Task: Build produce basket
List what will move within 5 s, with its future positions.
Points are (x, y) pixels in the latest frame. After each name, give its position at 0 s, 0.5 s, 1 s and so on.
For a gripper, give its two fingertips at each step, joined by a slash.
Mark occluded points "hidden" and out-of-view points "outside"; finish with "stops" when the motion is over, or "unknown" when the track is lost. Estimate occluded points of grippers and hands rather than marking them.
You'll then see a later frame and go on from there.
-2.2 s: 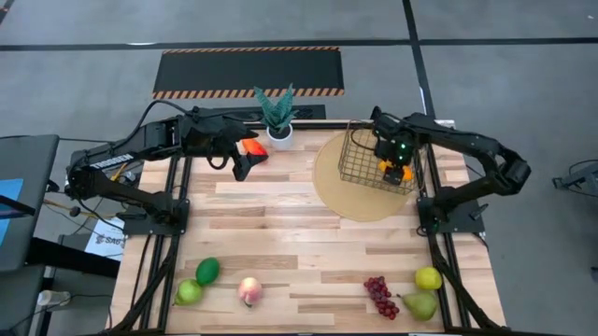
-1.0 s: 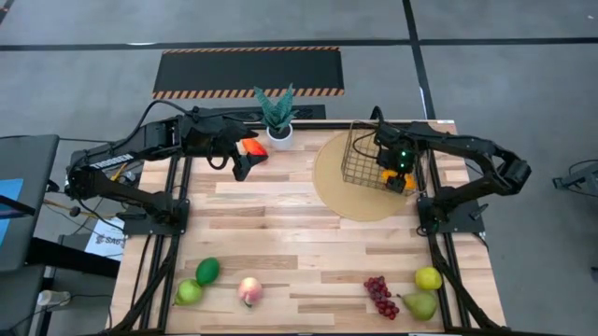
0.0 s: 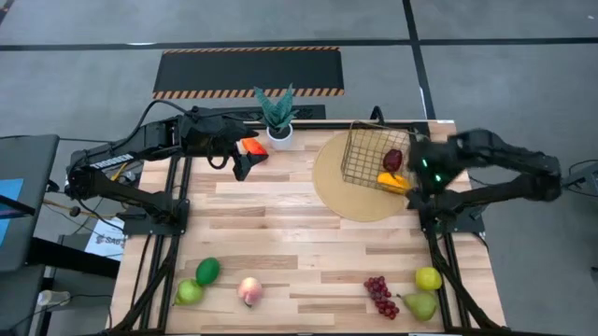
yellow lemon: (428, 278) (428, 278) (428, 278) (428, 278) (428, 278) (427, 277) (420, 271) (410, 251) (391, 242) (364, 192) (364, 177)
robot's right gripper: (407, 209)/(421, 198) (425, 258)/(437, 240) (429, 286)/(434, 265) (432, 285)/(436, 263) (429, 287)/(432, 266) (426, 281)/(429, 266) (413, 271)/(417, 258) (404, 255)/(410, 244) (385, 244)/(390, 233) (363, 193)/(370, 182) (369, 142)/(380, 134)

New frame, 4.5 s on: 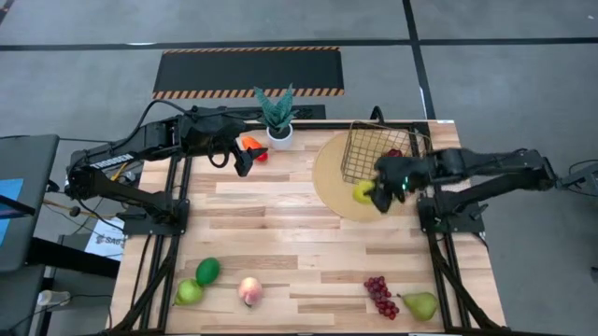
yellow lemon: (364, 192) (364, 177) (363, 162) (363, 153) stops
robot's right gripper: (363, 193)/(370, 182) (369, 142)/(380, 134) (358, 147)/(367, 140) (355, 155)/(363, 147) (356, 157)/(367, 145) (376, 175)/(389, 162) (413, 241)/(429, 230) (420, 305)/(434, 287) (425, 321)/(438, 300) (416, 309)/(426, 289) (416, 315)/(424, 295)

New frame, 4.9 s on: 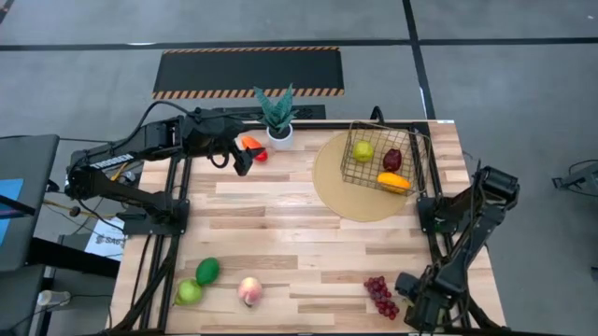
large green pear: (420, 305) (428, 308) (426, 293) (408, 254) (391, 214) (379, 186) (374, 173) stops
robot's left gripper: (251, 129)/(264, 148) (251, 129)/(263, 148) (251, 129)/(263, 149) (251, 129)/(263, 149) (251, 129)/(263, 149) (251, 129)/(263, 149) (251, 129)/(263, 149) (251, 129)/(263, 149) (248, 130)/(260, 149) (223, 121)/(242, 131) (205, 116)/(225, 120)
robot's right gripper: (416, 316)/(424, 296) (420, 317)/(428, 299) (420, 314)/(425, 305) (413, 290)/(418, 282) (375, 224)/(381, 218) (371, 159)/(378, 153) (365, 157)/(369, 147) (361, 169)/(364, 158) (362, 174)/(364, 161) (353, 160)/(358, 145) (351, 146)/(360, 132)

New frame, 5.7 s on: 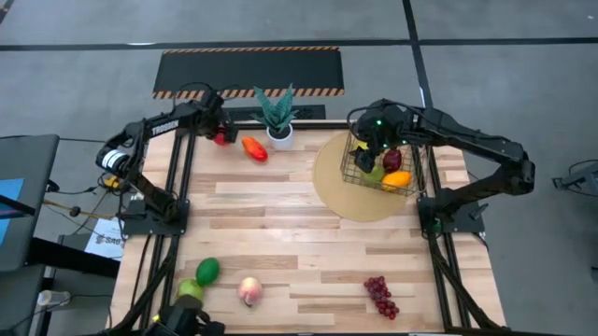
red pomegranate: (222, 136) (242, 138) (241, 139) (237, 146) (236, 162) (241, 177) (243, 185) hidden hidden (255, 179) (255, 182)
red-orange mango: (254, 148) (260, 149) (259, 150) (258, 152) (263, 160) (270, 173) (275, 182) stops
plant in white pot: (278, 120) (279, 122) (281, 129) (277, 133) (278, 134) (276, 138) stops
robot's left gripper: (213, 134)/(230, 138) (243, 164)/(254, 174) (233, 158)/(246, 167) (232, 124)/(247, 128) (244, 157)/(256, 163) (251, 183)/(266, 189) (231, 161)/(250, 161) (253, 178)/(267, 190) (229, 158)/(246, 169) (233, 154)/(249, 166) (243, 164)/(256, 175)
robot's right gripper: (349, 154)/(357, 139) (348, 154)/(356, 139) (348, 154)/(356, 139) (348, 155)/(356, 140) (346, 160)/(353, 145) (344, 164)/(350, 148) (342, 172)/(348, 156) (343, 177)/(348, 161) (344, 181)/(350, 165) stops

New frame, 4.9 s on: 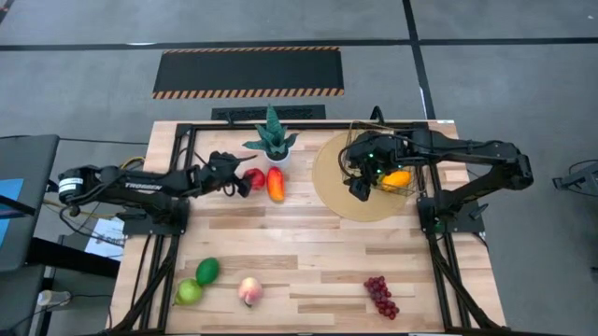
red pomegranate: (254, 179) (261, 191) (266, 203) (270, 208) (281, 213) (298, 221) (301, 222) (300, 223) (307, 207) (321, 179) (336, 154)
robot's left gripper: (242, 162)/(255, 174) (259, 181)/(267, 192) (248, 172)/(261, 183) (242, 188)/(254, 197) (267, 203)/(277, 212) (280, 207)/(290, 217) (280, 206)/(290, 215) (279, 206)/(290, 215) (276, 205)/(287, 214) (269, 196)/(279, 204) (260, 181)/(267, 188)
robot's right gripper: (343, 184)/(349, 168) (337, 182)/(343, 166) (334, 184)/(340, 169) (290, 208)/(291, 190) (293, 216)/(294, 198) (301, 228)/(301, 208) (304, 230)/(305, 208) (300, 231)/(301, 210) (303, 229)/(303, 215) (312, 212)/(313, 196) (342, 153)/(350, 139)

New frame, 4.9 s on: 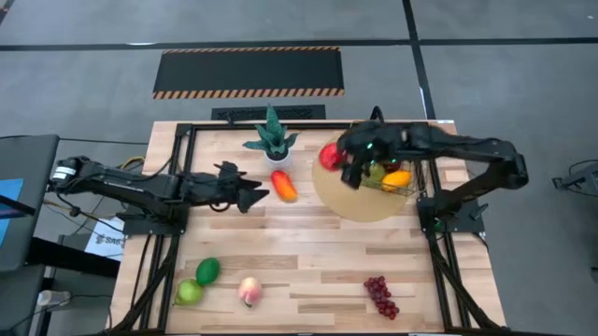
red pomegranate: (332, 157) (353, 144) (361, 145) (357, 158) (358, 164) (357, 167) stops
robot's left gripper: (263, 184)/(270, 192) (255, 178)/(262, 186) (254, 178)/(262, 185) (253, 178)/(261, 186) (253, 178)/(261, 186) (253, 179)/(261, 186) (251, 179)/(260, 186) (238, 196)/(248, 207) (195, 256)/(209, 268) (170, 288)/(184, 303) (177, 289)/(188, 306)
robot's right gripper: (334, 165)/(340, 150) (363, 140)/(373, 128) (359, 156)/(368, 145) (353, 163)/(362, 153) (356, 167)/(364, 157) (354, 174)/(363, 161) (353, 175)/(365, 160) (351, 162)/(362, 143) (355, 148)/(366, 128) stops

